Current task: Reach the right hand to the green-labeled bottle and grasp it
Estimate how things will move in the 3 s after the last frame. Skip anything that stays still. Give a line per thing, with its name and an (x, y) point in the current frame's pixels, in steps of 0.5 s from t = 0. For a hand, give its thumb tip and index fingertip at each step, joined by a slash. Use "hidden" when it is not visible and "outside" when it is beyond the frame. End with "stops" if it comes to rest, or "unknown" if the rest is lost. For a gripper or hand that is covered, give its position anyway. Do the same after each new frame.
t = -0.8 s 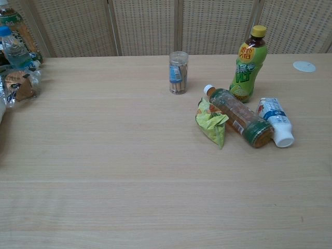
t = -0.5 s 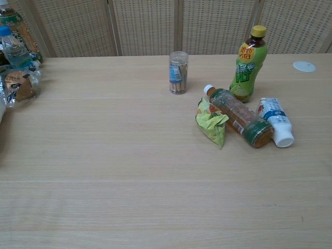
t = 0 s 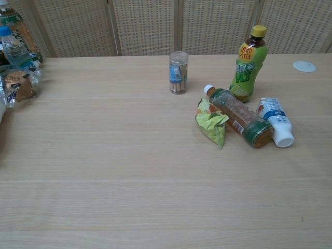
green-labeled bottle with yellow cap: (248, 65) (248, 65) (248, 65) (248, 65) (249, 65) (249, 58) (251, 34)
brown tea bottle with white cap: (241, 117) (241, 117) (241, 117) (241, 117) (238, 118) (235, 119) (234, 120)
right robot hand: outside (294, 63)/(311, 24) (259, 62)/(276, 35) (237, 63)/(254, 40) (239, 55)/(254, 40) (242, 41)/(255, 34) (246, 12)/(260, 6)

